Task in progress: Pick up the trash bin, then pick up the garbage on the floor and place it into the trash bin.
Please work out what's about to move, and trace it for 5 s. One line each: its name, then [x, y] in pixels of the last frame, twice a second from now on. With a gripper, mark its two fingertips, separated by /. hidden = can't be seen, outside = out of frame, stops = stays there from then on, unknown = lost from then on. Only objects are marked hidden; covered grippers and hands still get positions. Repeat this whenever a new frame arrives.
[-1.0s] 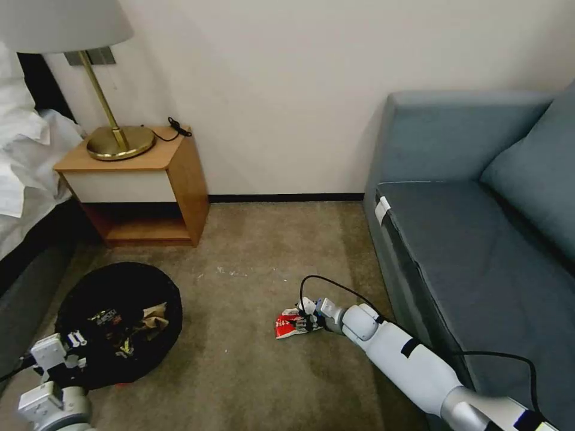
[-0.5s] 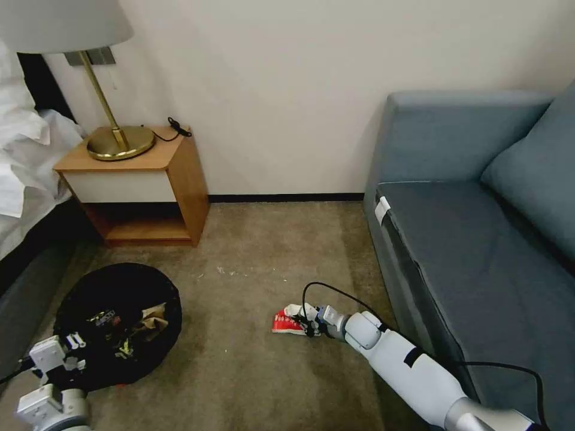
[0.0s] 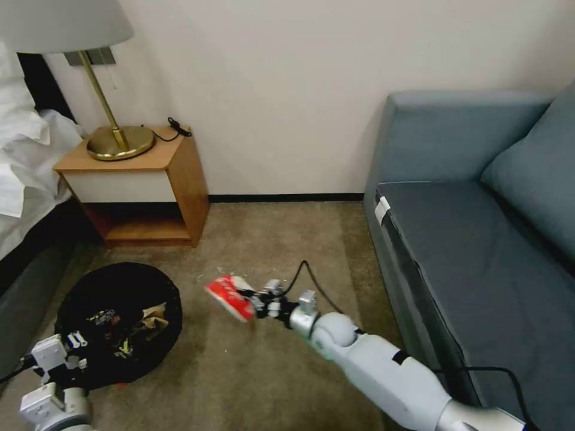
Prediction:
trash bin with black liner: [119, 325] [120, 324] [125, 322] [127, 321] [128, 319] [130, 321] [127, 334] [125, 337] [125, 339] stops
red and white wrapper: [234, 297] [144, 303] [142, 305] [148, 308] [145, 302] [132, 305] [121, 331] [131, 346] [136, 353] stops
robot's left gripper: [64, 319]/[68, 318] [67, 319]/[70, 317] [70, 316]/[74, 315] [74, 314]/[78, 313] [74, 316]/[77, 315] [73, 320]/[76, 318] [82, 341]/[84, 338] [73, 367]/[82, 351] [54, 366]/[77, 326] [49, 276]/[96, 257] [122, 262]/[169, 257]
robot's right gripper: [260, 297]/[260, 298] [179, 293]/[179, 293] [149, 297]/[149, 297] [161, 293]/[146, 306] [167, 280]/[133, 310] [197, 221]/[162, 248] [316, 202]/[279, 219] [380, 213]/[338, 222] [396, 230]/[352, 234] [407, 236]/[360, 244] [428, 248]/[377, 252]

